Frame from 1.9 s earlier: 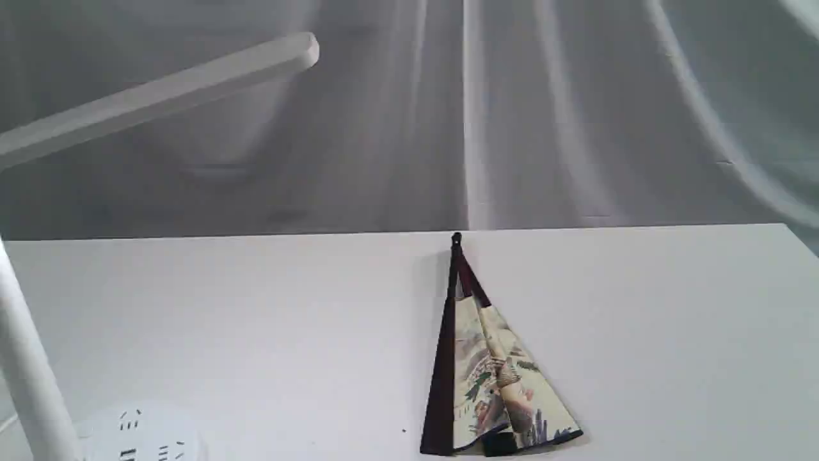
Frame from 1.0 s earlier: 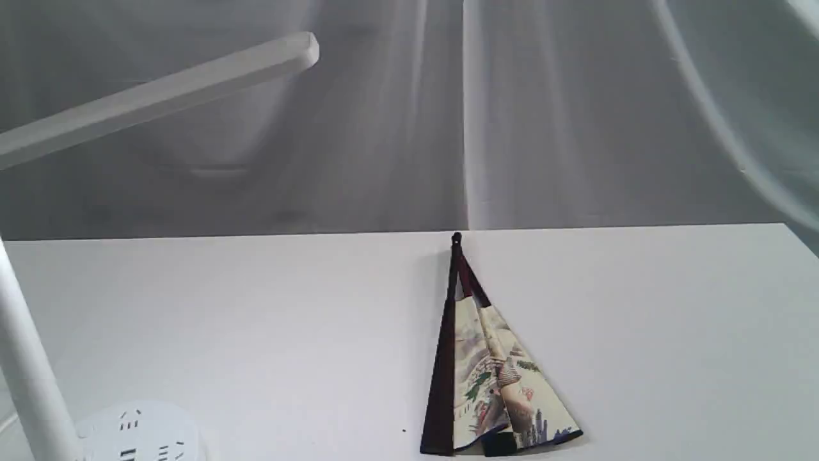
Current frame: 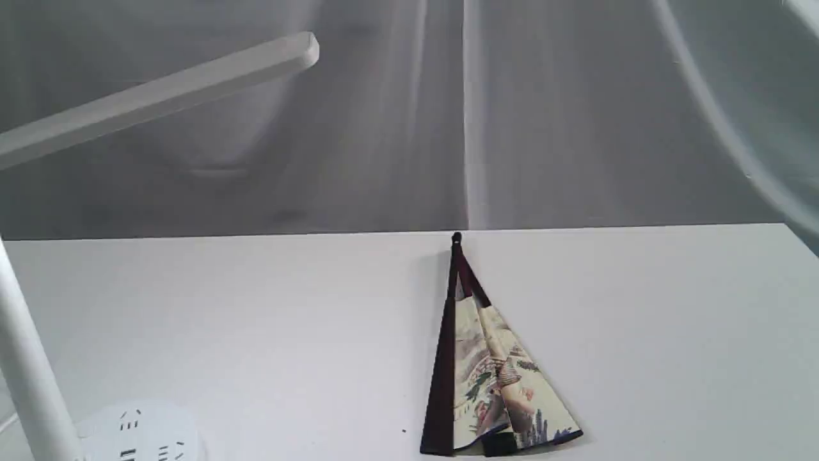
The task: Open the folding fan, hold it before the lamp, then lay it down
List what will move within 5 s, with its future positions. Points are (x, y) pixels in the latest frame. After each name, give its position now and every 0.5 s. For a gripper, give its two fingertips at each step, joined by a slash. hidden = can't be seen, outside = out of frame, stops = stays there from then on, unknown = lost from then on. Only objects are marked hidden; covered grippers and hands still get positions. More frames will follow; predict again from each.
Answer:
left gripper: outside outside outside outside outside outside (301, 410)/(279, 443) (346, 361)/(328, 405) (371, 337)/(360, 396) (371, 320)/(361, 380) (371, 316)/(362, 378)
right gripper: outside outside outside (779, 327)/(788, 351) (706, 339)/(728, 361) (633, 350)/(668, 370) (602, 357)/(633, 379) (587, 366)/(617, 388) (561, 398)/(594, 423) (544, 398)/(573, 424) (521, 408)/(549, 435)

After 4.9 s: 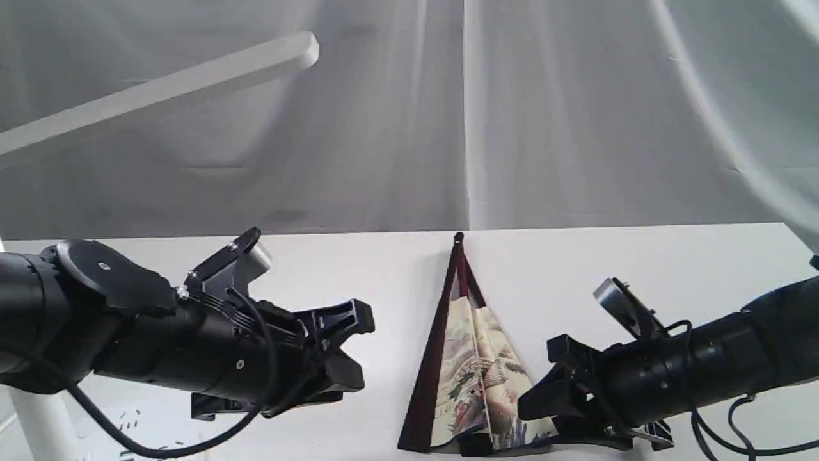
painted folding fan: (471, 375) (472, 375) (430, 387) (416, 357) (408, 336) (409, 327) (417, 321) (436, 321) (453, 321) (452, 319) (434, 325)
white desk lamp: (108, 246) (108, 246) (108, 246) (108, 246) (103, 244) (93, 246) stops
left gripper: (371, 319)/(361, 379) (372, 306)/(367, 373) (377, 352)/(325, 397) (383, 339)/(350, 391) (369, 327)/(344, 383) (367, 338)/(341, 395) (376, 352)/(351, 410) (390, 362)/(361, 421) (401, 370)/(369, 429) (402, 367)/(373, 427) (401, 365)/(376, 423)
right gripper: (518, 406)/(550, 435) (533, 417)/(543, 434) (509, 407)/(517, 423) (495, 370)/(503, 385) (486, 344)/(493, 361) (486, 337)/(492, 355) (494, 331)/(500, 349) (517, 326)/(523, 344) (536, 320)/(542, 338) (537, 316)/(543, 335) (521, 318)/(528, 337)

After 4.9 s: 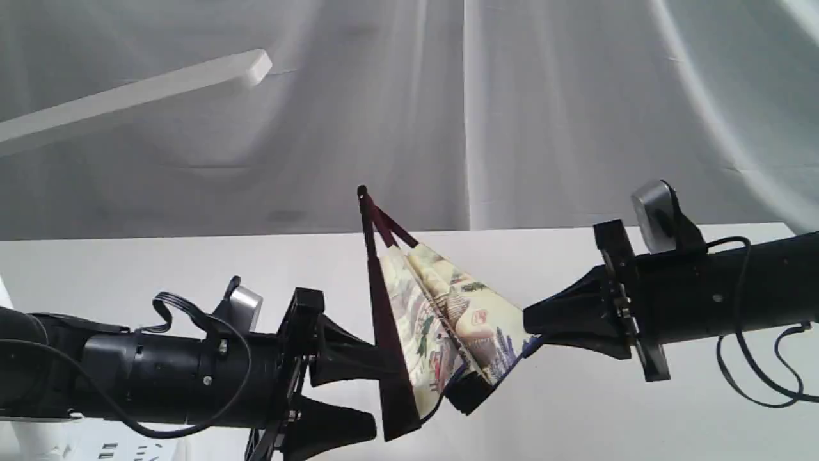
painted folding fan: (436, 325) (424, 325) (412, 325) (405, 324) (407, 321) (424, 325) (427, 333) (430, 341) (433, 352) (436, 368) (439, 380)
left gripper: (402, 365)/(375, 426) (399, 367)/(381, 411) (397, 369)/(387, 395) (396, 369)/(391, 383) (397, 365)/(393, 378) (403, 366)/(401, 378) (397, 373)/(394, 385) (391, 379)/(388, 392) (377, 390)/(373, 404) (351, 408)/(345, 423) (328, 423)/(320, 440)
right gripper: (523, 318)/(531, 337) (511, 318)/(518, 338) (498, 319)/(505, 339) (490, 320)/(499, 340) (491, 321)/(500, 342) (489, 323)/(517, 351) (494, 341)/(516, 365) (500, 360)/(515, 379) (516, 373)/(527, 390) (549, 377)/(558, 395) (579, 376)/(588, 394)

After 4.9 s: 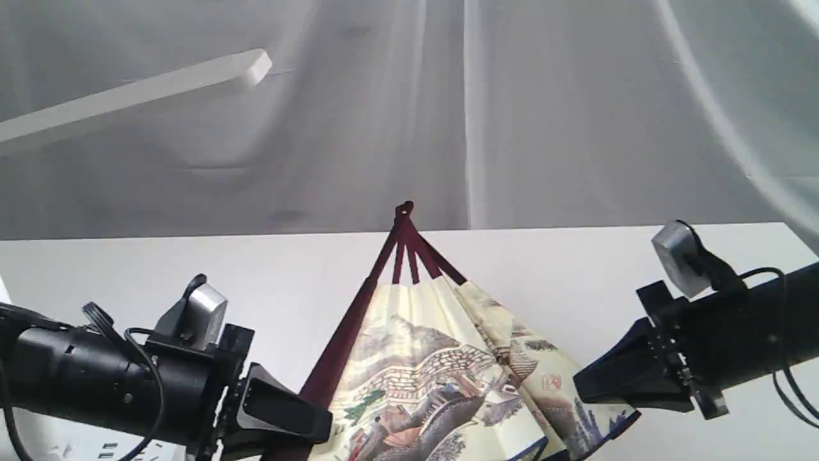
painted folding fan: (439, 380) (441, 377) (442, 374) (438, 375) (423, 362) (409, 346) (406, 349) (411, 335) (413, 318) stops
left gripper: (330, 423)/(322, 439) (319, 425)/(311, 442) (308, 427)/(300, 445) (304, 425)/(291, 448) (317, 383)/(282, 433) (316, 390)/(286, 435) (305, 426)/(292, 447) (307, 414)/(300, 428) (312, 374)/(308, 386) (321, 350)/(319, 360) (331, 337)/(328, 348)
right gripper: (575, 380)/(584, 398) (597, 361)/(604, 378) (619, 341)/(624, 358) (618, 335)/(623, 352) (591, 317)/(596, 332) (570, 288)/(574, 302) (571, 292)/(576, 307) (572, 297)/(577, 311) (569, 290)/(580, 313) (547, 301)/(563, 332) (530, 331)/(546, 366)

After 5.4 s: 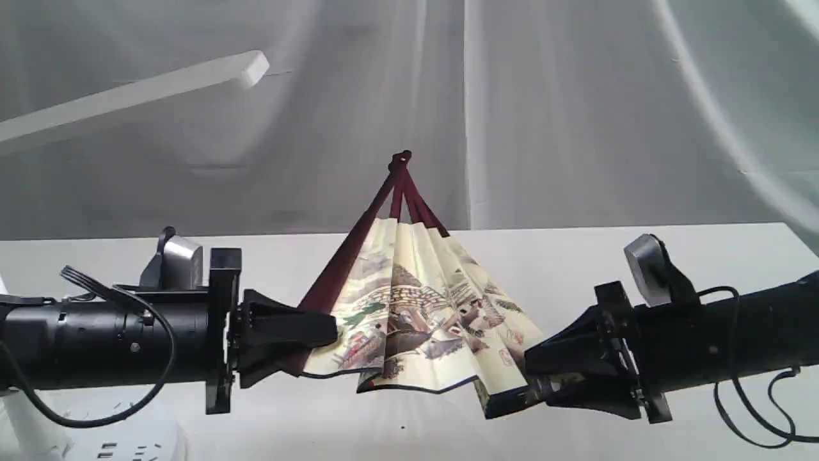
painted folding fan: (420, 307) (411, 307) (408, 311) (411, 320) (408, 326) (401, 327) (401, 330) (402, 333) (406, 338) (413, 343) (412, 347)
left gripper: (337, 327)/(334, 338) (334, 328)/(331, 339) (333, 334)/(330, 346) (332, 354)/(330, 365) (327, 367)/(324, 379) (314, 372)/(310, 385) (311, 388)/(306, 402) (308, 404)/(301, 419) (307, 410)/(301, 424) (307, 415)/(301, 429) (303, 424)/(296, 439)
right gripper: (525, 357)/(540, 394) (516, 360)/(527, 382) (516, 359)/(527, 380) (528, 357)/(538, 377) (532, 351)/(540, 369) (537, 331)/(543, 348) (547, 324)/(554, 340) (558, 316)/(564, 332) (571, 311)/(577, 326) (586, 306)/(591, 320) (589, 296)/(592, 310)

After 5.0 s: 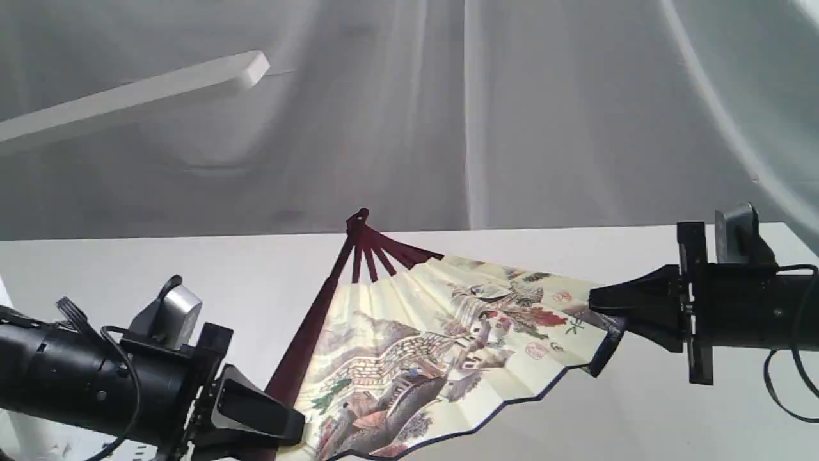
painted folding fan: (412, 347) (409, 348) (407, 350) (398, 360) (393, 368) (391, 368) (393, 367) (397, 366) (401, 368) (404, 362) (408, 362)
left gripper: (303, 424)/(296, 439) (302, 432)/(294, 448) (301, 441)/(293, 456) (283, 460)/(273, 460) (258, 460)/(248, 460) (244, 460)/(234, 460) (235, 460)/(225, 460) (230, 460)/(220, 460) (223, 460)/(213, 460) (208, 460)/(198, 460) (205, 460)/(195, 460)
right gripper: (589, 296)/(592, 310) (589, 291)/(592, 304) (589, 286)/(592, 298) (587, 288)/(591, 301) (587, 291)/(591, 303) (588, 281)/(591, 293) (591, 269)/(594, 281) (595, 256)/(598, 268) (596, 252)/(599, 263) (595, 232)/(598, 243) (596, 227)/(599, 238)

